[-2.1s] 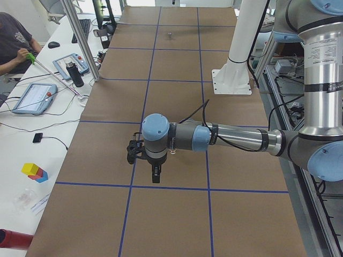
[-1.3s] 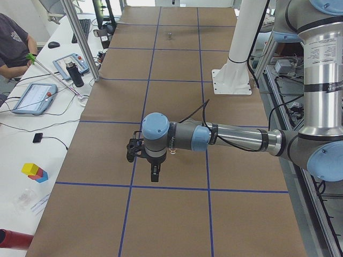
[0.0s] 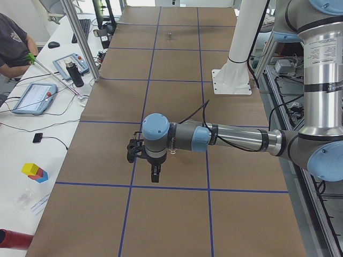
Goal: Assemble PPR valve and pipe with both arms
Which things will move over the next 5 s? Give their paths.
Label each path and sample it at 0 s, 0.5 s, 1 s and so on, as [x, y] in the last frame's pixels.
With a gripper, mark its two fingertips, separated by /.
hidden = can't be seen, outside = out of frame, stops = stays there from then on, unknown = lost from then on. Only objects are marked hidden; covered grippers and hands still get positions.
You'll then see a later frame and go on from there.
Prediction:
white and brass PPR valve: [173, 147] [173, 147] [173, 147] [173, 147] [173, 147] [173, 147] [173, 144] [172, 137] [168, 116] [164, 100] [161, 87]
robot's left gripper: [156, 179]/[158, 160] [158, 174]/[161, 156] [160, 160]/[165, 145] [165, 151]/[170, 137] [169, 151]/[173, 138] [172, 152]/[175, 138] [172, 148]/[174, 140] [172, 138]/[173, 133] [165, 109]/[165, 104] [164, 76]/[163, 72] [159, 70]/[159, 67]

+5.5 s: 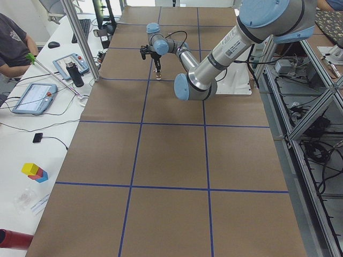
robot's left gripper: [159, 72]/[158, 69] [159, 73]/[158, 70] [159, 73]/[158, 70] [159, 74]/[158, 71] [159, 74]/[158, 70] [160, 74]/[158, 70] [160, 70]/[159, 63] [164, 78]/[164, 68] [171, 92]/[171, 81] [172, 96]/[172, 85] [172, 96]/[172, 84]
robot's right gripper: [174, 7]/[174, 4] [174, 8]/[174, 4] [174, 8]/[174, 5] [174, 8]/[174, 5] [174, 8]/[174, 5] [173, 8]/[174, 5] [173, 9]/[173, 5] [173, 20]/[174, 17] [169, 35]/[171, 32] stops

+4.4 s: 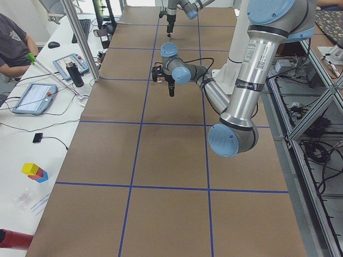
short metal pipe fitting: [170, 36] [170, 36] [170, 36] [169, 36] [167, 36] [166, 35] [163, 45] [159, 55] [157, 61] [158, 64] [159, 65]
robot's left gripper: [172, 96]/[172, 85] [172, 96]/[172, 85] [172, 96]/[172, 84] [172, 96]/[171, 84] [172, 96]/[171, 84] [170, 105]/[170, 93] [166, 129]/[167, 115] [164, 138]/[165, 124] stops
robot's right gripper: [168, 37]/[171, 33] [169, 36]/[171, 32] [167, 38]/[170, 34] [168, 37]/[170, 34] [168, 35]/[169, 34] [163, 35]/[164, 33] [157, 41]/[159, 39] [156, 54]/[159, 52] [155, 61]/[158, 60] [156, 64]/[158, 62] [157, 65]/[160, 64]

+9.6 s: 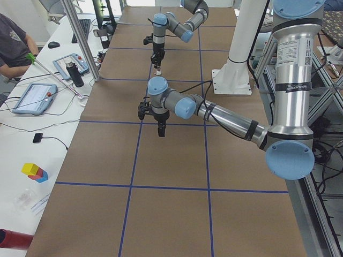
robot's left gripper: [163, 136]/[164, 122] [163, 136]/[164, 122] [163, 135]/[164, 121] [156, 142]/[160, 127] [150, 156]/[155, 140] [150, 164]/[155, 147] [150, 170]/[154, 152] [149, 177]/[154, 158] [150, 178]/[154, 159] [155, 178]/[158, 159] [155, 177]/[157, 158]
robot's right gripper: [156, 69]/[159, 67] [154, 69]/[161, 65] [155, 63]/[161, 59] [159, 41]/[164, 37] [164, 21]/[166, 16] [169, 11]/[170, 7] stops

